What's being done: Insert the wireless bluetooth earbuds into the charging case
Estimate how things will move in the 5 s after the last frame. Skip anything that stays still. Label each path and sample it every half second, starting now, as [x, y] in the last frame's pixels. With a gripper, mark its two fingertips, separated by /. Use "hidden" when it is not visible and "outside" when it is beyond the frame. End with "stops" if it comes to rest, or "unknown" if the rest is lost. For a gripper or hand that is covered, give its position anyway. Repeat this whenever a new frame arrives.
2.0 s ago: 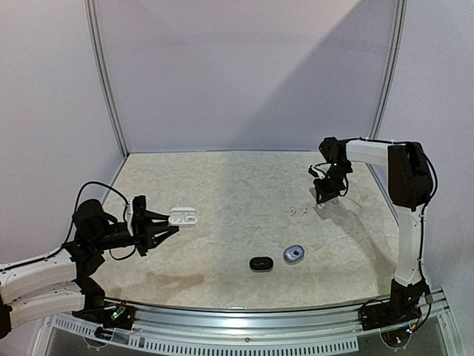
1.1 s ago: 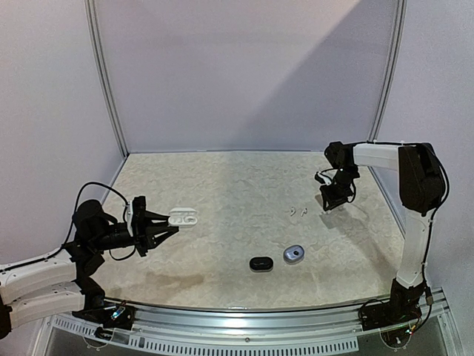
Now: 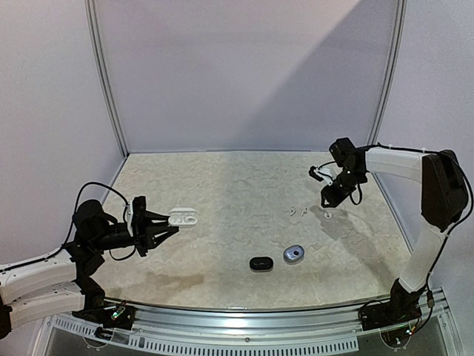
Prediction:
white hook earbud: [328, 215] [328, 215] [328, 215] [327, 215] [323, 212] [250, 197] [187, 190] [176, 221] [176, 218] [176, 222] hidden
robot's right gripper: [323, 206]/[328, 202] [330, 216]/[331, 210] [329, 218]/[329, 213] [330, 217]/[329, 212] [327, 209]/[327, 209] [305, 162]/[305, 162] [189, 191]/[189, 191] [182, 221]/[182, 221] [180, 215]/[180, 215] [180, 221]/[180, 221] [181, 226]/[180, 219]

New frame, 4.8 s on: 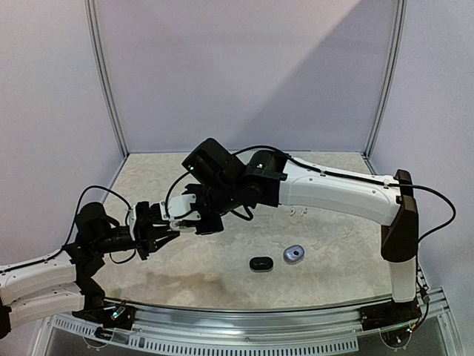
white charging case: [183, 225] [183, 225] [183, 226] [183, 226] [199, 216] [243, 188] [319, 215] [326, 224] stops
robot's left gripper: [177, 225]/[179, 233] [177, 225]/[179, 232] [177, 225]/[179, 232] [177, 226]/[179, 234] [177, 226]/[179, 234] [172, 209]/[182, 242] [170, 208]/[181, 240] [169, 206]/[180, 237] [151, 192]/[174, 211] [137, 165]/[162, 181] [117, 182]/[136, 195]
robot's right gripper: [181, 225]/[180, 220] [178, 214]/[177, 204] [180, 206]/[183, 189] [188, 230]/[188, 205] [187, 233]/[187, 222] [212, 198]/[215, 193] [315, 215]/[320, 216] [320, 223]/[330, 227] [332, 182]/[358, 186] [282, 158]/[308, 152] [266, 181]/[289, 167]

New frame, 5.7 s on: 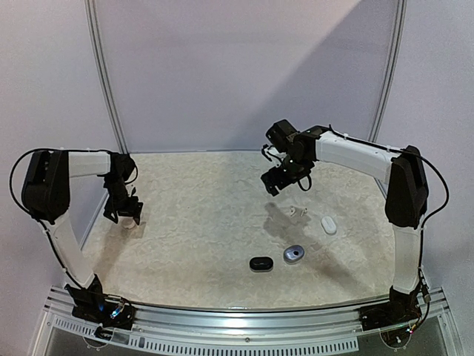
pink charging case: [129, 222] [129, 222] [137, 207] [170, 187] hidden hidden [214, 188] [214, 202] [194, 214] [188, 217] [186, 218]
robot's left gripper: [117, 222]/[138, 223] [123, 224]/[137, 224] [126, 220]/[138, 220] [168, 166]/[175, 181] [202, 163]/[205, 184] [204, 160]/[208, 180] [195, 173]/[203, 213] [195, 216]/[199, 241] [182, 211]/[188, 232] [184, 216]/[187, 228] [185, 216]/[188, 227]
robot's right gripper: [269, 191]/[292, 177] [271, 192]/[294, 178] [278, 191]/[301, 176] [275, 151]/[298, 147] [209, 166]/[222, 159] [201, 170]/[203, 169] [216, 194]/[218, 190] [211, 209]/[209, 201] [193, 221]/[191, 213] [191, 226]/[189, 219] [187, 225]/[185, 218]

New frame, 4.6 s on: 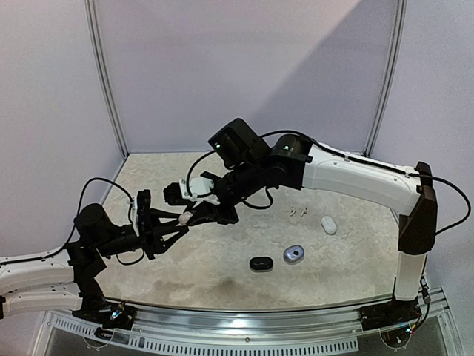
pink charging case: [187, 217] [186, 217] [186, 216] [185, 212] [182, 209] [180, 206] [185, 200] [192, 215] [191, 217] stops
robot's left gripper: [184, 217]/[187, 227] [185, 217]/[187, 226] [186, 220]/[187, 225] [183, 216]/[184, 221] [177, 209]/[179, 214] [177, 209]/[178, 214] [178, 209]/[182, 226] [182, 213]/[186, 230] [185, 215]/[188, 230] [188, 219]/[189, 232] [190, 220]/[191, 230]
robot's right gripper: [188, 225]/[186, 217] [187, 225]/[185, 218] [187, 224]/[186, 216] [187, 228]/[185, 203] [191, 210]/[191, 185] [185, 211]/[185, 202] [190, 205]/[190, 198] [198, 220]/[197, 212] [199, 224]/[198, 216] [195, 223]/[194, 215] [193, 225]/[192, 217]

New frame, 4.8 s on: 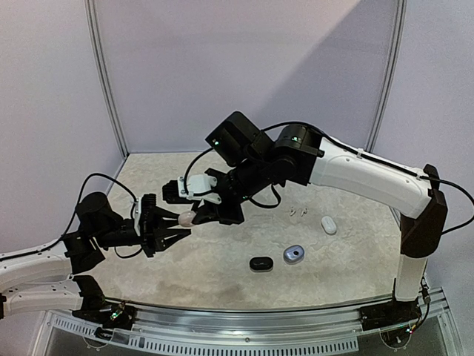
robot's right gripper: [194, 223]/[193, 215] [193, 225]/[192, 217] [189, 226]/[188, 207] [189, 225]/[189, 208] [189, 223]/[190, 207] [190, 222]/[190, 205] [190, 222]/[192, 203] [192, 214]/[194, 195] [189, 205]/[193, 186] [241, 147]/[255, 141] [299, 185]/[311, 186]

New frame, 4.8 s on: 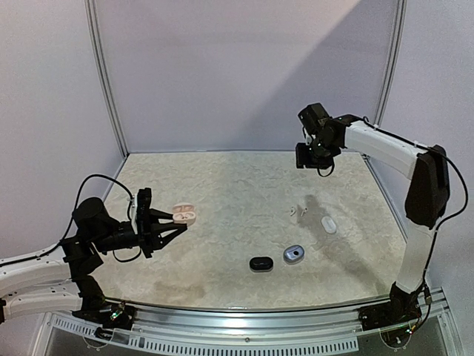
pink charging case: [184, 214] [184, 213] [184, 214] [184, 214] [184, 214] [183, 210] [181, 201] [179, 193] [175, 178] stops
small pale stem earbud: [304, 212] [304, 212] [304, 212] [305, 212] [305, 213] [287, 197] [249, 164] [212, 132] [182, 147] [174, 162] [173, 163]
robot's left gripper: [184, 219]/[186, 225] [184, 218]/[185, 224] [184, 219]/[185, 225] [184, 219]/[185, 225] [184, 219]/[185, 225] [184, 219]/[185, 225] [183, 217]/[185, 223] [181, 198]/[184, 205] [176, 180]/[180, 187] stops
robot's right gripper: [297, 165]/[311, 165] [300, 204]/[309, 204] [301, 209]/[310, 209] [304, 212]/[314, 211] [301, 213]/[310, 211] [303, 212]/[307, 211] [303, 211]/[306, 210] [236, 131]/[239, 130] [179, 153]/[181, 150] [172, 166]/[174, 162] [173, 170]/[174, 167]

